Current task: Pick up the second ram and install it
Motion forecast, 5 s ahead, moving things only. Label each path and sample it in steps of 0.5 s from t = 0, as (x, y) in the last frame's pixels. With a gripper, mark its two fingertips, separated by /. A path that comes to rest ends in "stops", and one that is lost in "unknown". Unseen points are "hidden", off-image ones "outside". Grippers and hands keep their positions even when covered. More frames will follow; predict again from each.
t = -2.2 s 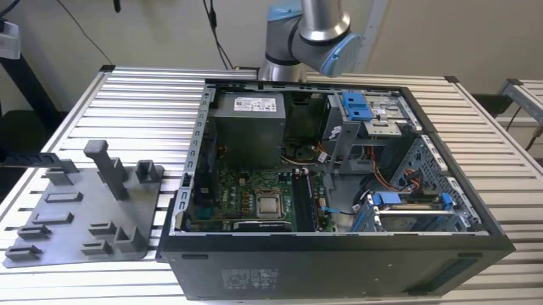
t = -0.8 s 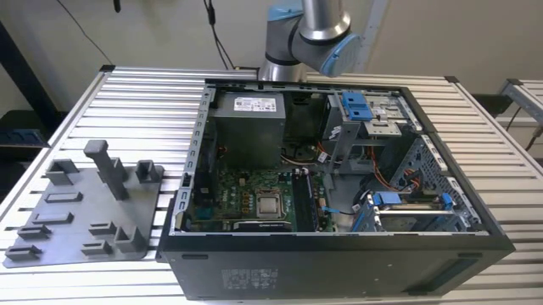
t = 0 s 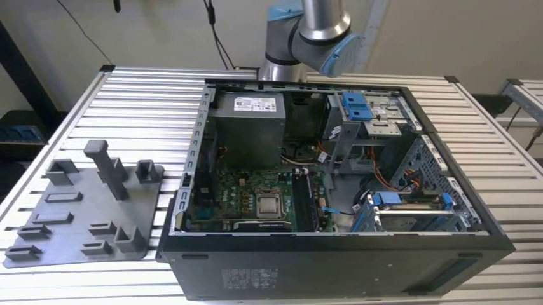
dark blue RAM stick: (0, 134) (2, 134) (5, 134) (14, 134) (28, 134) (42, 134) (56, 134) (71, 134) (85, 134) (99, 134) (113, 134)
gripper: outside outside outside (2, 136)/outside (16, 136)/(14, 139) (32, 136)/(30, 138) (48, 136)/(46, 138) (64, 135)/(62, 138) (79, 135)/(78, 138) (94, 135)/(93, 138) (108, 135)/(107, 137)

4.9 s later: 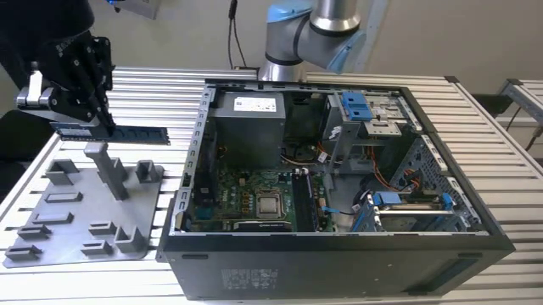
dark blue RAM stick: (110, 134) (124, 134) (138, 134) (154, 134) (171, 134) (187, 135) (202, 135) (216, 135) (229, 134) (243, 134) (256, 134)
gripper: (105, 135)/(104, 137) (119, 135)/(118, 137) (135, 135)/(134, 137) (152, 135)/(151, 137) (167, 134)/(166, 137) (183, 134)/(182, 137) (198, 134)/(197, 136) (211, 134)/(211, 136) (225, 134)/(225, 136) (238, 134)/(238, 136) (251, 133)/(251, 136)

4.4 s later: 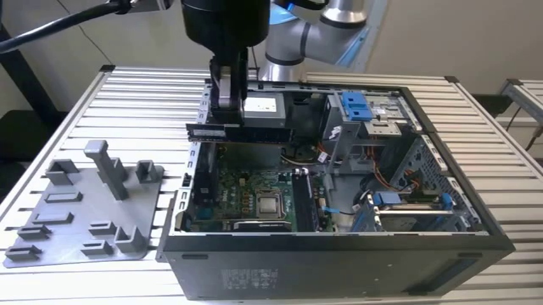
dark blue RAM stick: (240, 134) (254, 134) (267, 134) (281, 134) (297, 134) (311, 134) (325, 134) (338, 135) (341, 133) (339, 129) (336, 120)
gripper: (236, 134)/(235, 136) (249, 134)/(248, 136) (262, 133)/(262, 136) (276, 133)/(276, 135) (292, 133)/(292, 135) (307, 133)/(307, 135) (320, 133)/(321, 135) (333, 133)/(334, 135) (335, 132)/(335, 135) (333, 126)/(333, 128) (329, 117)/(330, 119)

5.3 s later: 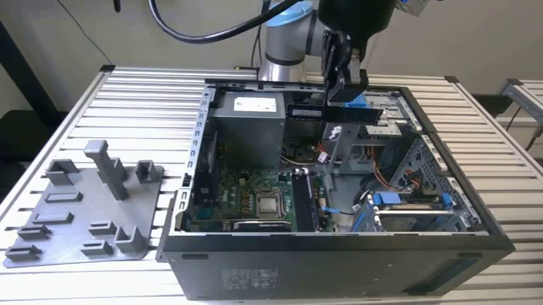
dark blue RAM stick: (334, 114) (332, 108) (330, 102) (327, 96) stops
gripper: (327, 112)/(328, 114) (324, 103)/(325, 105) (322, 99)/(323, 101) (320, 92)/(321, 94) stops

